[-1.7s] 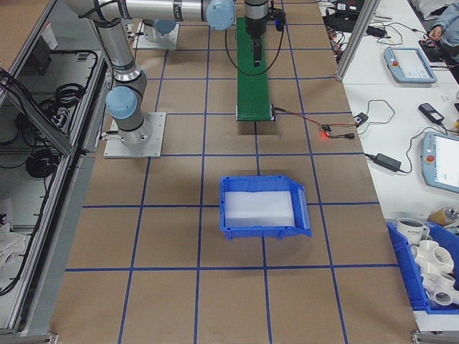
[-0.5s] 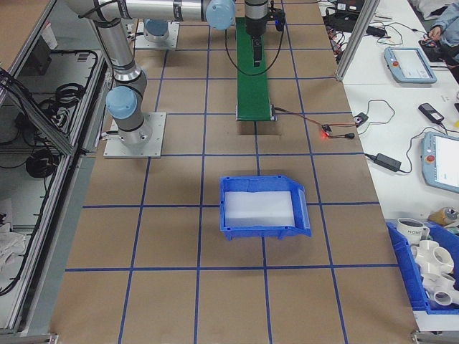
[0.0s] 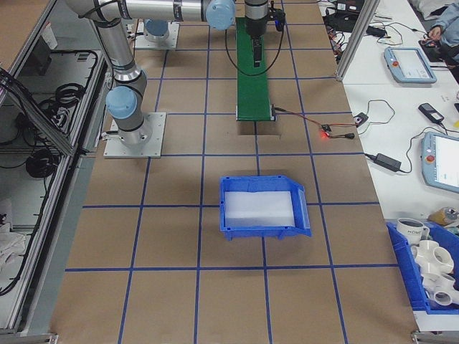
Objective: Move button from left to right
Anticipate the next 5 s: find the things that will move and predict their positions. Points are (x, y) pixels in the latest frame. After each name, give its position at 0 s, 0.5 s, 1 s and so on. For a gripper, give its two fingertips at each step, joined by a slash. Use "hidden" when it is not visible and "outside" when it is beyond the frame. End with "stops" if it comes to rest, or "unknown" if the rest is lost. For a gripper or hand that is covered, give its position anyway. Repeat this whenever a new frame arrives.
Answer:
green push button: hidden hidden hidden hidden hidden (250, 38) (250, 43) (251, 51) (251, 59) (251, 67) (252, 75)
robot gripper: (257, 67)/(257, 63) (257, 67)/(257, 63) (257, 67)/(257, 63) (257, 67)/(257, 63) (257, 66)/(257, 62) (257, 65)/(258, 62) (264, 65)/(266, 61) (265, 66)/(267, 62) (263, 68)/(266, 64) (260, 71)/(263, 67) (256, 78)/(259, 74)

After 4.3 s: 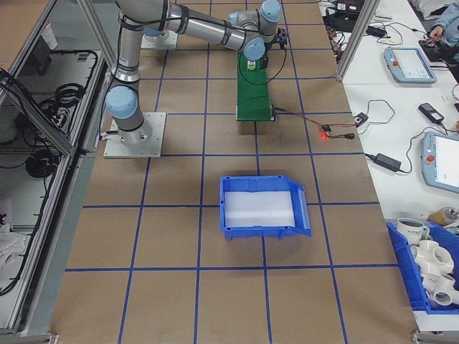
green push button: (251, 64) (252, 72) (252, 80) (258, 86) (270, 89) (274, 109) (266, 146) (254, 184) (253, 192) (253, 201) (252, 207)
robot gripper: (262, 69)/(265, 65) (257, 76)/(261, 72) (253, 83)/(257, 79) (257, 88)/(260, 84) (268, 91)/(271, 88) (271, 111)/(275, 107) (263, 148)/(267, 144) (252, 186)/(256, 183) (253, 198)/(256, 193) (255, 209)/(257, 204) (256, 217)/(257, 211)

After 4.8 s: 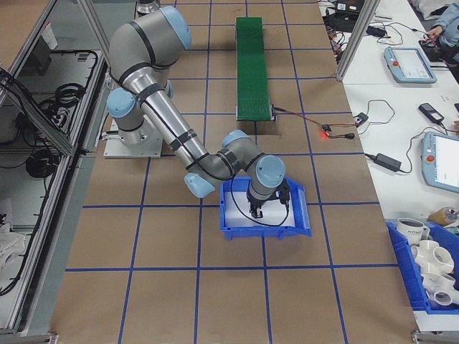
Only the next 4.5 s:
robot gripper: (256, 217)/(257, 211) (257, 218)/(257, 211) (257, 218)/(257, 212) (259, 207)/(260, 201) (266, 165)/(268, 159) (272, 122)/(275, 116) (268, 80)/(270, 75) (265, 51)/(266, 45) stops

